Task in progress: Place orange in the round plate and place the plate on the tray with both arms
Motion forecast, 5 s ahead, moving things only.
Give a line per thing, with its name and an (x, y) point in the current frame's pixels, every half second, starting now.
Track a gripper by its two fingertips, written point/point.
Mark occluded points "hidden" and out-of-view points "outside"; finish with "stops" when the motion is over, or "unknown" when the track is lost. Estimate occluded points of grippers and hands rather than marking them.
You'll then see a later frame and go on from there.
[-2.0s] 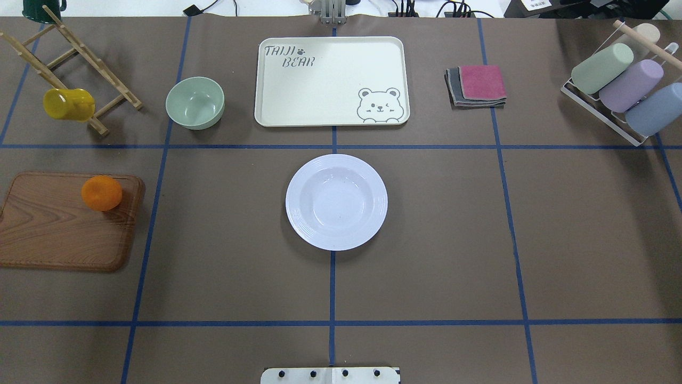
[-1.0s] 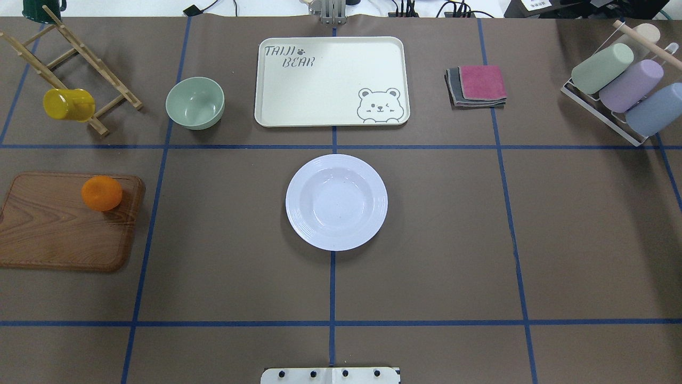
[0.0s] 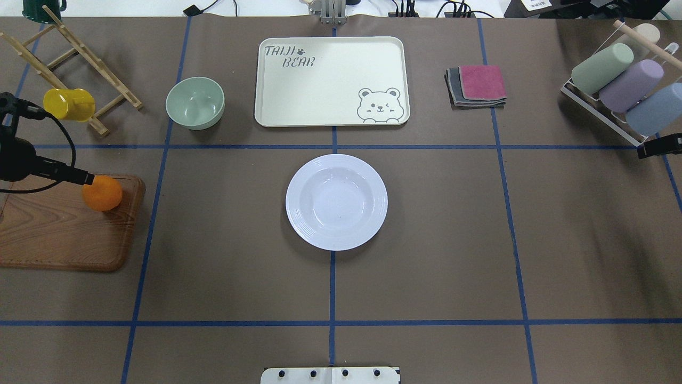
orange: (102, 193) (102, 193) (104, 193) (114, 188) (200, 178) (299, 190) (335, 194) (345, 198) stops
robot's left gripper: (59, 164)/(93, 175) (82, 179)/(117, 190) (86, 185)/(122, 197) (103, 183)/(131, 193) (182, 170)/(215, 175) (275, 190)/(309, 191) (317, 197)/(350, 196) (315, 194)/(354, 194) (206, 149)/(249, 158) (19, 102)/(60, 123) outside
robot's right gripper: (643, 155)/outside (642, 155)/outside (643, 155)/outside (642, 154)/outside (613, 145)/(653, 145) (558, 135)/(595, 146) (513, 143)/(549, 158) (480, 152)/(515, 170) (451, 160)/(482, 186) (409, 175)/(431, 208) (401, 194)/(416, 226)

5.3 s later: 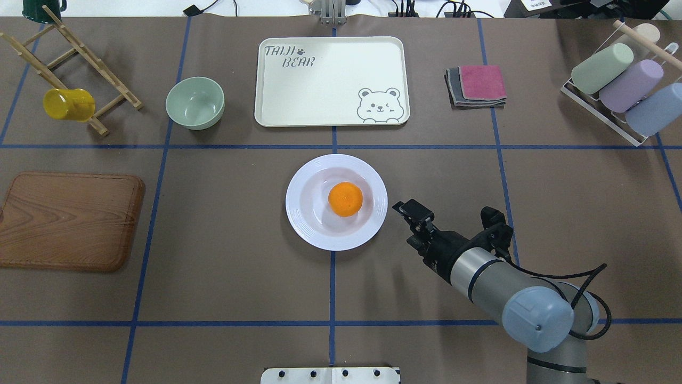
orange: (345, 198) (345, 198) (344, 198) (343, 189) (343, 164) (345, 121) (347, 78) (348, 60) (348, 64) stops
white round plate: (337, 202) (337, 202) (336, 200) (333, 193) (333, 171) (338, 129) (343, 86) (346, 70) (346, 76) stops
robot's right gripper: (394, 207)/(407, 237) (372, 213)/(384, 239) (360, 214)/(369, 235) (358, 212)/(361, 219) (360, 183)/(361, 185) (360, 130)/(361, 132) (357, 88)/(357, 90) (356, 81)/(360, 98) (376, 98)/(403, 126) (464, 87)/(505, 102) (603, 94)/(649, 92)

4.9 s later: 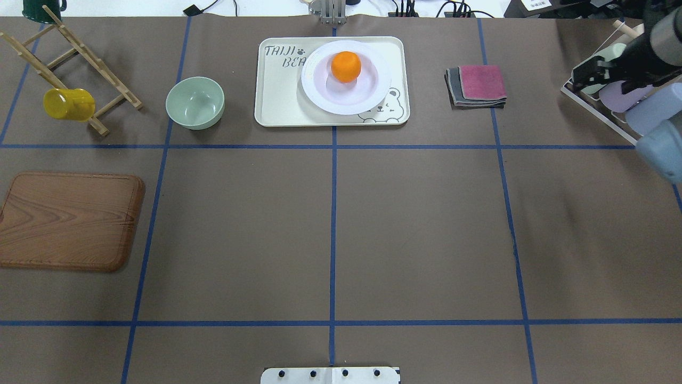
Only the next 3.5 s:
robot's right gripper: (575, 90)/(620, 91) outside outside outside outside stops

